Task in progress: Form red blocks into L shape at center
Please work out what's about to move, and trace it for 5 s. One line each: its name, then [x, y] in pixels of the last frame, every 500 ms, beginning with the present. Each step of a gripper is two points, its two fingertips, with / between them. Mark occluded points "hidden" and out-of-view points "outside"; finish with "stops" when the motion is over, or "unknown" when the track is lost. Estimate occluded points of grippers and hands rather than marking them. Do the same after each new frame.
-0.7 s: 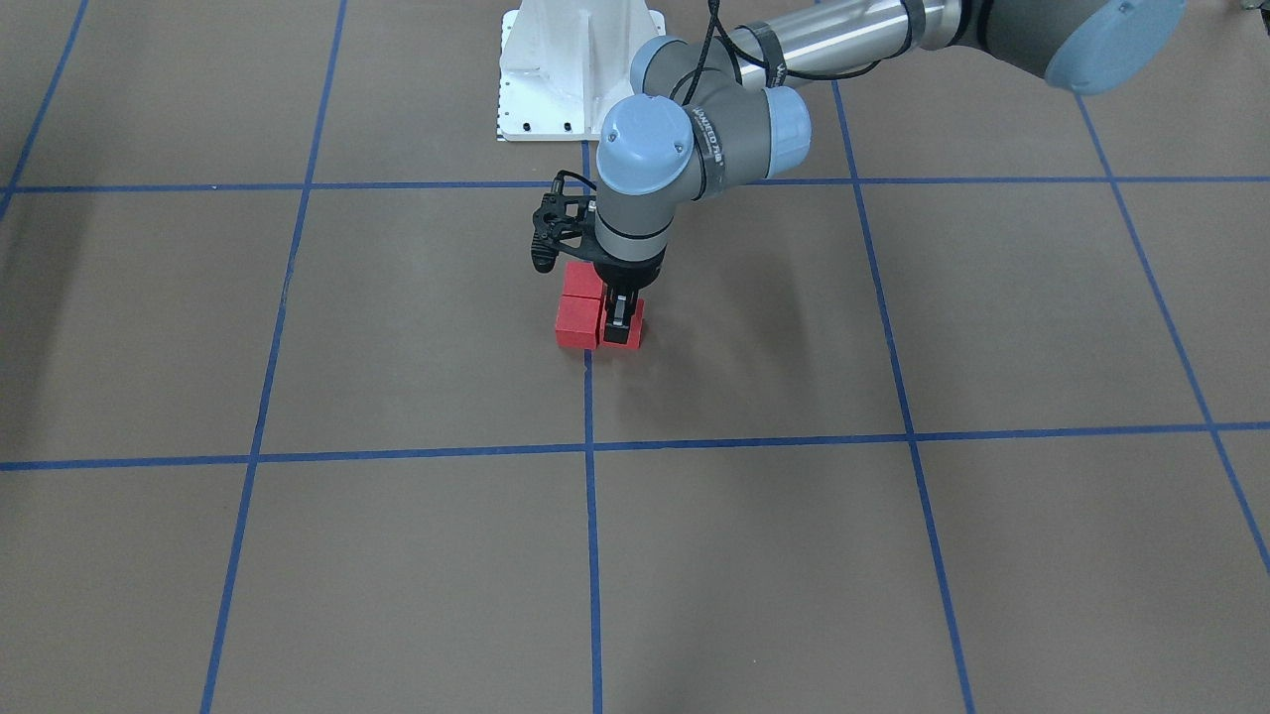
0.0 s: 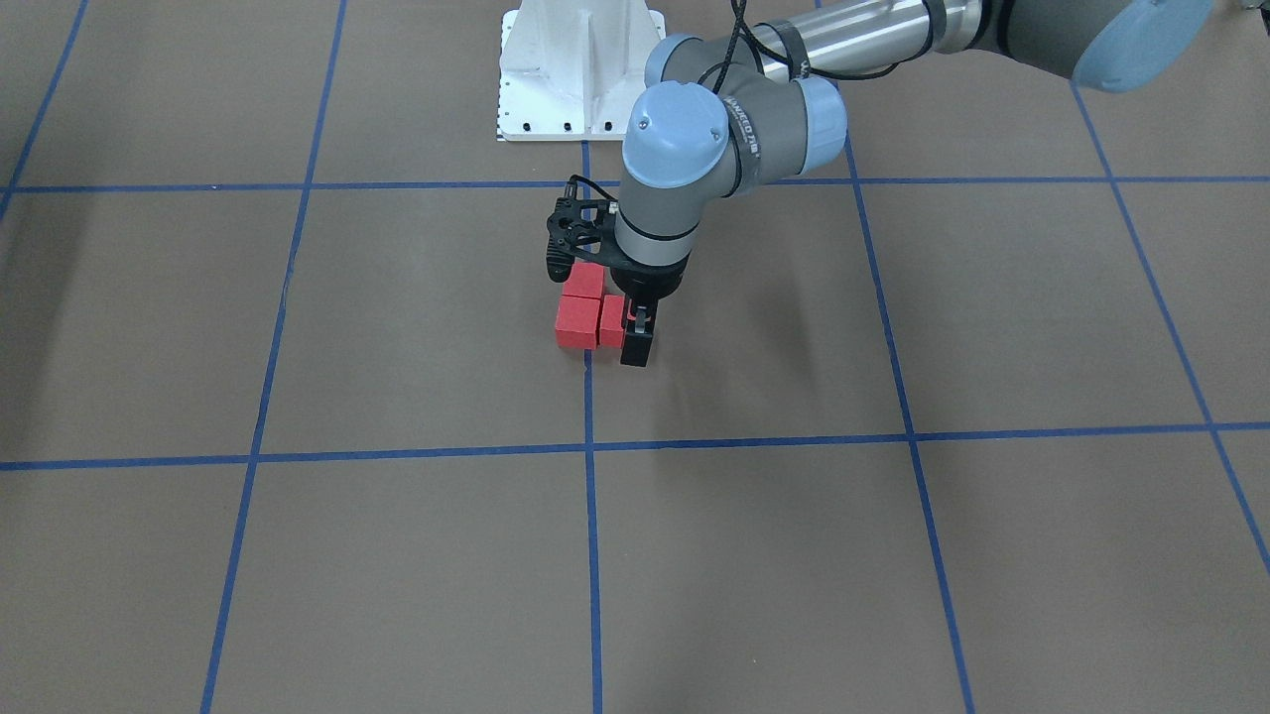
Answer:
robot's left gripper: [631, 363]/[638, 301] [804, 448]/[787, 378] [1123, 457]/[1048, 401] outside outside outside outside stops

